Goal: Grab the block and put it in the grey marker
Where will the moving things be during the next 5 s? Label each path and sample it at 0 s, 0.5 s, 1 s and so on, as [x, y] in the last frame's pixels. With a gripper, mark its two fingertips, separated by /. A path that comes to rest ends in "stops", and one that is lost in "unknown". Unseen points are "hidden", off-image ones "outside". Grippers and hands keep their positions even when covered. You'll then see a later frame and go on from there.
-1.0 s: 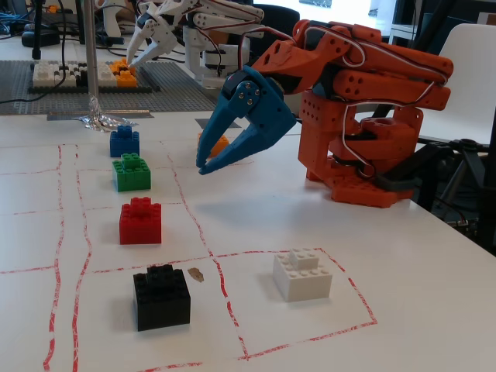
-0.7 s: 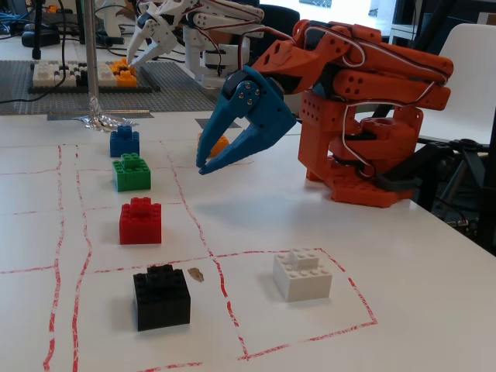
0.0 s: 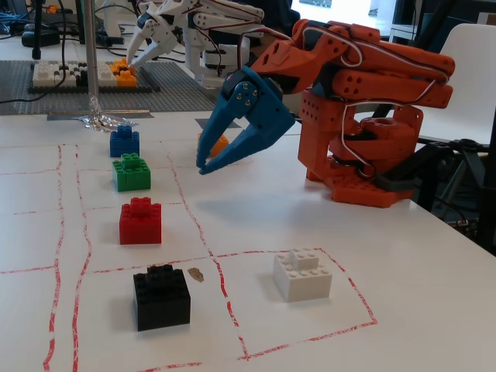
red block: [140, 222] [140, 222] [140, 222] [140, 222] [140, 222] [140, 222] [145, 197] [150, 173] [154, 148] [205, 96] [210, 88]
gripper: [199, 171]/[199, 171] [208, 156]/[208, 156] [199, 151]/[224, 155] [192, 175]/[257, 169] [187, 202]/[254, 193] [171, 221]/[240, 213] [158, 229]/[193, 227] [163, 215]/[177, 215] [159, 150]/[174, 151] [208, 97]/[220, 97] [223, 87]/[232, 87]

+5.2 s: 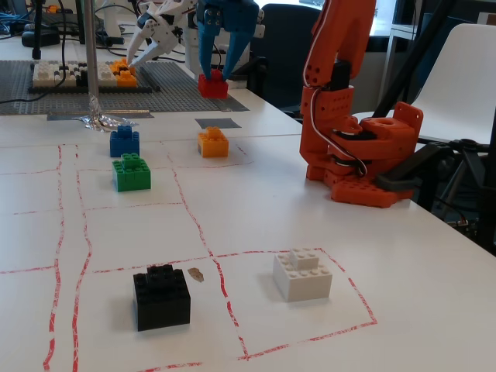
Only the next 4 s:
red block: [212, 85] [224, 105] [219, 114] stops
gripper: [220, 86]/[229, 86] [231, 104]/[239, 104] [226, 110]/[236, 110] [226, 115]/[258, 114] [223, 61]/[257, 63] [220, 39]/[220, 39] [161, 47]/[161, 47] [180, 139]/[180, 139] [191, 165]/[191, 165]

